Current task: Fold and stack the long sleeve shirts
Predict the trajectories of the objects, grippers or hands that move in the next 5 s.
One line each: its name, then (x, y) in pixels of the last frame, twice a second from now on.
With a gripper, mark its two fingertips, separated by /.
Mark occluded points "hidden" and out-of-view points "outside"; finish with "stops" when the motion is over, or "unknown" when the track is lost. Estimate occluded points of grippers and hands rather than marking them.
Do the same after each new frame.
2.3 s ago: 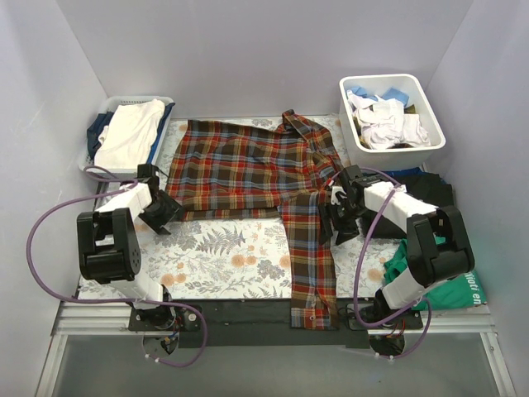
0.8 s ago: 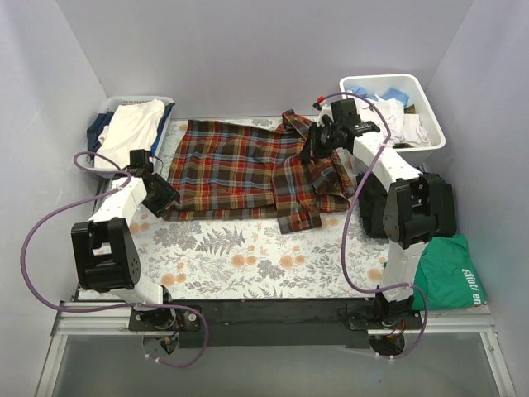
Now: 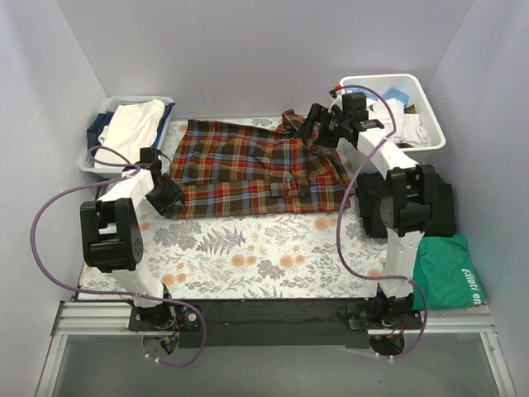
plaid long sleeve shirt: (258, 172) (258, 171) (258, 173) (261, 185) (264, 193) stops
robot's left gripper: (173, 213)/(183, 204) (185, 199)/(195, 192) (178, 209)/(188, 201) (172, 234)/(184, 225) (193, 187)/(208, 177) (260, 204)/(276, 200) (273, 210)/(288, 207) (278, 209)/(279, 209) (238, 167)/(240, 167) (204, 189)/(207, 188) (200, 196)/(202, 195)
robot's right gripper: (295, 135)/(312, 142) (311, 192)/(331, 194) (315, 200)/(335, 202) (323, 218)/(343, 220) (331, 205)/(353, 206) (328, 186)/(351, 188) (334, 185)/(357, 187) (336, 186)/(359, 188) (336, 185)/(358, 189) (334, 187)/(355, 190) (326, 176)/(346, 179)

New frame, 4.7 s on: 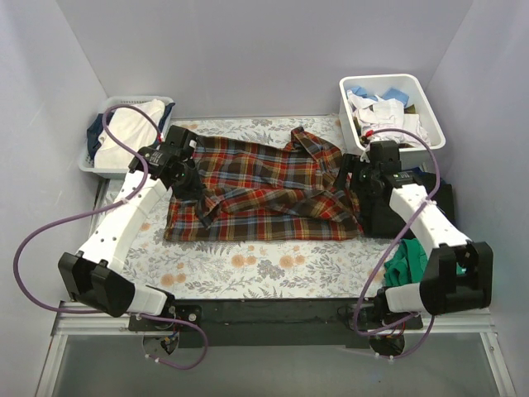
robot's left gripper: (198, 197)/(200, 196) (202, 195)/(204, 194) (205, 194)/(208, 194) (206, 197)/(208, 196) (206, 199)/(208, 198) (206, 201)/(209, 200) (206, 198)/(209, 197) (214, 179)/(216, 178) (206, 197)/(208, 196) (185, 228)/(187, 226) (188, 223)/(190, 222)
robot's right gripper: (335, 183)/(356, 187) (324, 186)/(342, 188) (330, 203)/(334, 203) (324, 207)/(336, 207) (321, 204)/(333, 203) (327, 211)/(331, 211) (333, 207)/(333, 207) (349, 186)/(349, 186) (336, 206)/(343, 205) (330, 210)/(336, 210) (328, 206)/(334, 206)

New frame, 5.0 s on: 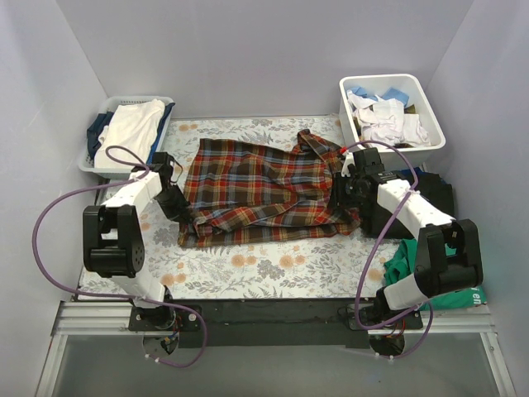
plaid long sleeve shirt: (267, 193) (267, 193) (267, 193) (257, 194) (251, 195) (255, 197) stops
robot's left gripper: (188, 223)/(190, 222) (189, 198)/(204, 189) (200, 199)/(216, 192) (176, 205)/(191, 197) (172, 204)/(187, 195) (190, 194)/(206, 187) (190, 227)/(207, 218) (188, 225)/(204, 215) (195, 194)/(197, 193) (206, 151)/(207, 150) (214, 147)/(216, 146)
robot's right gripper: (328, 206)/(334, 206) (329, 211)/(335, 212) (334, 218)/(340, 218) (322, 209)/(329, 210) (318, 200)/(325, 200) (332, 217)/(339, 218) (328, 188)/(335, 189) (325, 185)/(333, 185) (324, 186)/(331, 187) (318, 189)/(326, 188) (299, 198)/(311, 194)

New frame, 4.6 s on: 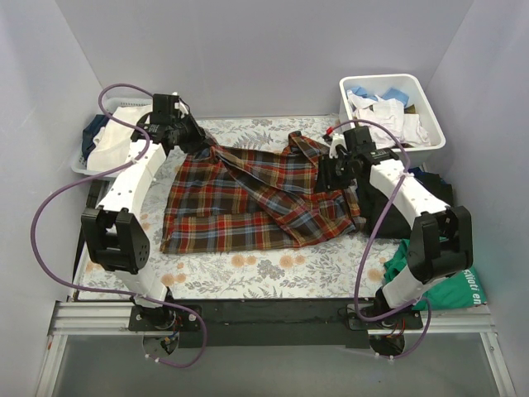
robot's left gripper: (210, 144)/(212, 143) (213, 146)/(214, 145) (213, 146)/(215, 145) (213, 150)/(214, 149) (209, 154)/(210, 153) (201, 173)/(202, 172) (198, 197)/(199, 196) (196, 192)/(198, 191) (194, 189)/(195, 187) (192, 186)/(193, 185) (198, 174)/(200, 173)
robot's right gripper: (313, 191)/(321, 190) (299, 200)/(311, 196) (295, 211)/(302, 208) (308, 194)/(308, 194) (307, 196)/(312, 193) (299, 212)/(308, 208) (299, 216)/(303, 214) (309, 205)/(309, 205) (313, 200)/(315, 199) (314, 202)/(314, 202) (329, 176)/(329, 176)

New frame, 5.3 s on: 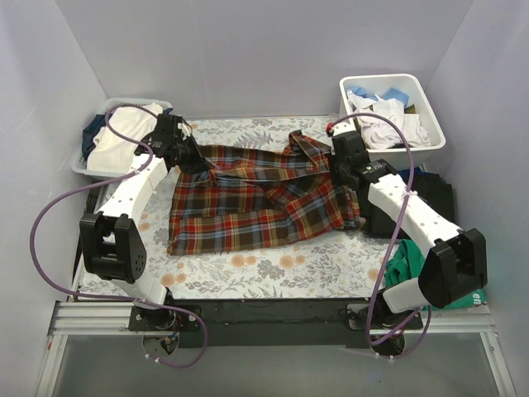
robot's left gripper: (208, 168)/(211, 166) (217, 156)/(220, 154) (210, 183)/(220, 177) (208, 204)/(218, 198) (211, 196)/(218, 193) (214, 201)/(217, 199) (215, 183)/(216, 182) (198, 171)/(200, 171) (186, 206)/(187, 205) (183, 234)/(185, 233) (173, 233)/(190, 219)
robot's right gripper: (338, 174)/(338, 174) (353, 189)/(353, 189) (343, 194)/(343, 194) (338, 199)/(338, 199) (337, 201)/(337, 201) (336, 200)/(336, 200) (337, 200)/(337, 200) (339, 199)/(339, 199) (342, 207)/(342, 207) (335, 236)/(335, 236) (335, 238)/(344, 236)

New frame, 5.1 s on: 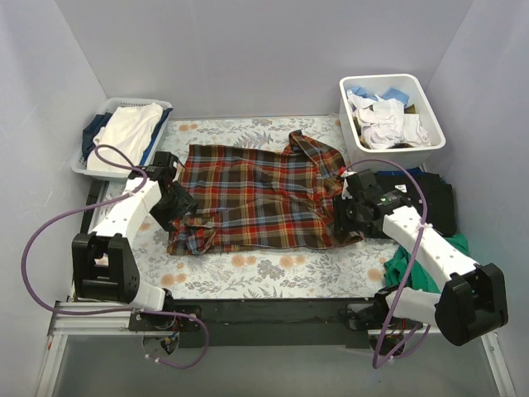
robot's left gripper: (176, 230)/(193, 216) (187, 238)/(199, 228) (189, 218)/(190, 217) (177, 210)/(190, 200) (183, 239)/(199, 225) (189, 242)/(202, 230) (192, 240)/(193, 238) (184, 229)/(185, 228) (172, 225)/(174, 224) (168, 220)/(182, 208) (198, 237)/(213, 230)
robot's right gripper: (335, 229)/(345, 228) (333, 224)/(342, 222) (333, 223)/(342, 222) (331, 222)/(339, 221) (326, 218)/(334, 217) (324, 215)/(333, 214) (325, 215)/(333, 214) (323, 215)/(331, 214) (322, 216)/(330, 214) (322, 215)/(332, 213) (316, 225)/(329, 221)

